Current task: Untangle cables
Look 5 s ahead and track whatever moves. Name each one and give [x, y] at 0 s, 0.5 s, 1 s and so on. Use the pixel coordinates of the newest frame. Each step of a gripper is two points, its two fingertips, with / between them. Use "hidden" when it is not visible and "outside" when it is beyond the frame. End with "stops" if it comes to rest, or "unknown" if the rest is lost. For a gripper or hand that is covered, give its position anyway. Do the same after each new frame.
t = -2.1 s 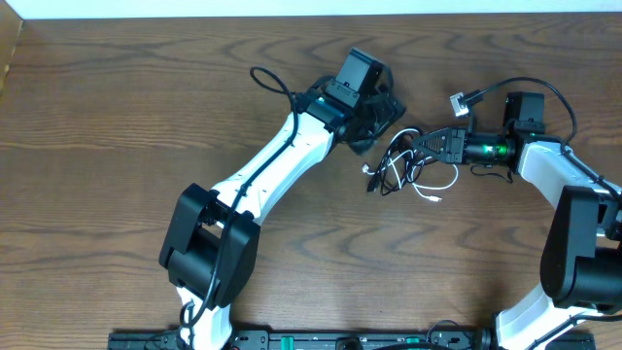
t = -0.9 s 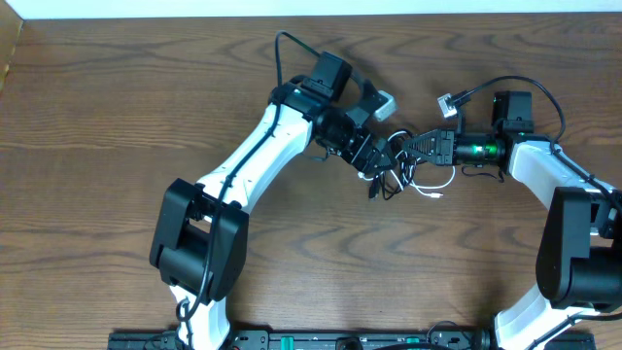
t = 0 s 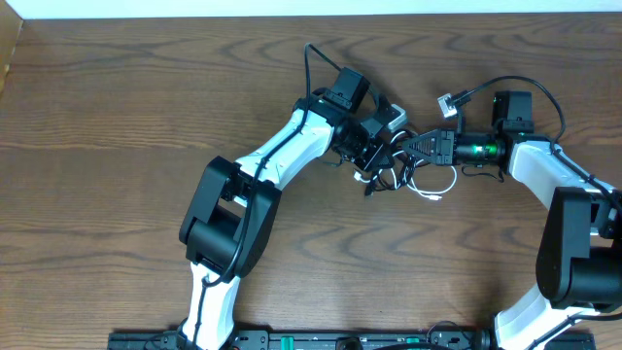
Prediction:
white cable: [409, 170] [405, 166] [380, 152] [372, 153] [388, 152] [366, 173] [376, 179] [376, 180] [376, 185] [376, 185] [384, 178]
black cable: [395, 163] [386, 156] [392, 139] [389, 139] [388, 145] [375, 159] [382, 170] [384, 176] [381, 172] [384, 166] [391, 166]
robot's left gripper: [392, 163]/[393, 164] [385, 150]/[386, 150] [368, 123]/[369, 124] [344, 129]/[346, 130] [350, 133]/[351, 135] [367, 153]/[368, 154] [372, 160]/[374, 161] [372, 160]/[373, 162] [379, 168]/[380, 169] [376, 174]/[377, 175] [376, 174]/[377, 176]
robot's right gripper: [404, 145]/[404, 145] [408, 147]/[408, 147] [415, 145]/[415, 145] [431, 143]/[431, 143] [441, 148]/[441, 148] [407, 144]/[407, 144] [411, 151]/[418, 153] [410, 157]/[424, 156] [397, 165]/[398, 165] [411, 145]/[411, 145] [442, 152]/[442, 152]

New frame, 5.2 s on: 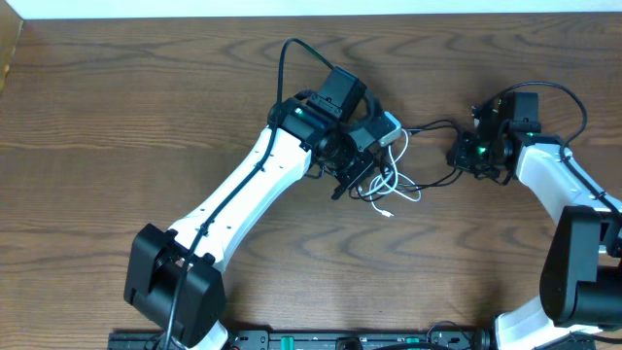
white cable: [388, 175] [361, 158] [359, 163] [359, 164] [361, 164] [359, 164] [353, 163] [342, 160] [317, 151] [301, 146] [318, 158]
black cable: [394, 165] [364, 158] [362, 162] [361, 162] [359, 162] [357, 162] [352, 161] [349, 161] [356, 164] [360, 166] [354, 167]
robot's left gripper: [369, 169]/[370, 170] [324, 139]/[326, 140] [295, 140]/[319, 143] [333, 147]/[347, 149] [345, 166]/[367, 166] [355, 158]/[356, 158] [354, 124]/[356, 124] [306, 124]/[307, 124] [286, 97]/[287, 97] [257, 90]/[259, 90] [264, 115]/[266, 115]
robot's right gripper: [448, 156]/[448, 156] [420, 160]/[420, 160] [429, 159]/[429, 159] [428, 159]/[428, 159] [416, 157]/[416, 157] [412, 156]/[412, 156] [393, 155]/[393, 155] [410, 154]/[410, 154] [432, 153]/[432, 153] [429, 153]/[429, 153] [399, 154]/[421, 153]

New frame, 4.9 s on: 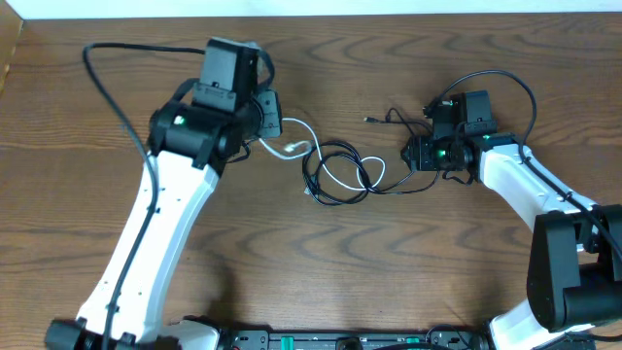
white cable: [319, 157] [316, 165] [314, 164] [319, 175] [326, 181] [328, 182] [329, 184] [330, 187] stops
robot's left gripper: [263, 109]/[265, 109] [268, 134]/[270, 134] [278, 150]/[280, 150] [289, 162]/[312, 161] [333, 167]/[356, 167] [343, 166]/[361, 162] [340, 160]/[356, 155] [348, 160]/[349, 159] [339, 165]/[345, 164] [324, 167]/[341, 163] [329, 167]/[340, 163]
robot's right gripper: [402, 154]/[425, 154] [383, 158]/[396, 154] [382, 157]/[410, 153] [410, 157]/[410, 157] stops

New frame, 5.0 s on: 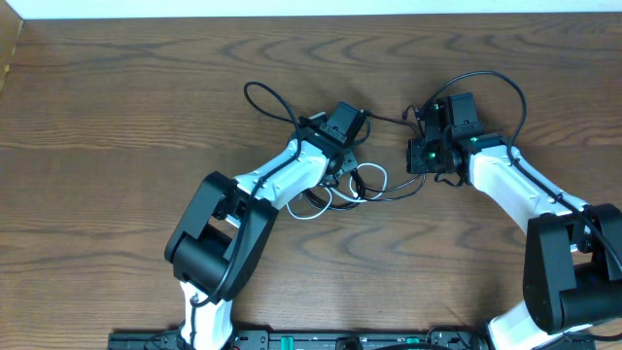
white cable: [331, 189] [335, 197] [337, 206] [344, 192] [348, 186] [360, 193] [371, 197] [375, 196] [379, 196] stops
black cable: [353, 170] [354, 175] [358, 178] [361, 164] [362, 157] [358, 164] [358, 166] [365, 159] [373, 153] stops
robot's left gripper: [328, 168]/[341, 163] [348, 173]/[349, 173] [361, 185]/[362, 185] [376, 127]/[377, 127] [327, 115]/[329, 115] [255, 134]/[257, 134] [190, 134]/[191, 133] [202, 127]/[210, 119] [234, 139]/[263, 124] [221, 144]/[261, 126] [221, 145]/[260, 127]
robot's right gripper: [411, 156]/[411, 156] [411, 156]/[411, 156] [411, 156]/[411, 156] [406, 155]/[406, 155] [405, 156]/[405, 156] [437, 156]/[437, 156] [491, 159]/[491, 159] [411, 142]/[431, 143] [372, 127]/[395, 119] [364, 111]/[382, 106] [383, 125]/[416, 131]

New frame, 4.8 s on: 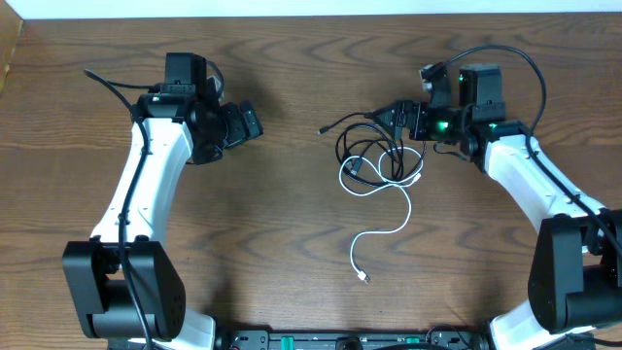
black cable: [374, 150] [372, 149] [362, 151] [358, 152] [359, 153] [363, 152] [373, 153] stops
robot's right gripper: [375, 116]/[404, 118] [381, 155]/[417, 164] [321, 170]/[354, 164] [320, 146]/[342, 137] [377, 135]/[383, 134] [379, 140]/[419, 138] [421, 176]/[470, 178] [368, 174]/[397, 188] [406, 161]/[437, 187] [428, 180]/[444, 196] [397, 194]/[422, 200]

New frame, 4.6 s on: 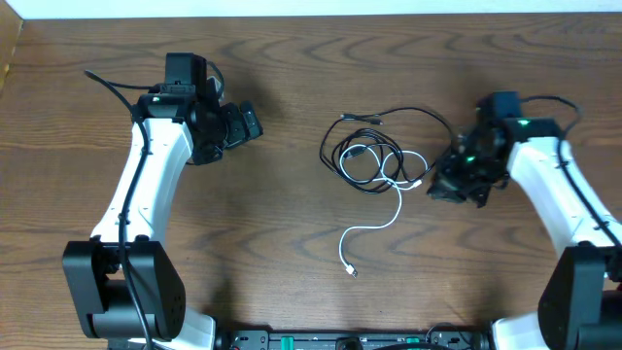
white cable: [378, 192] [378, 192] [378, 192] [377, 192] [376, 180] [374, 141] [382, 97] [416, 71] [469, 47] [540, 51] [538, 89]
robot's right gripper: [428, 194]/[428, 194] [389, 193]/[415, 198] [391, 202]/[405, 203] [384, 196]/[398, 197] [382, 191]/[382, 191] [363, 90]/[363, 90] outside outside outside outside [610, 51]/[610, 51]

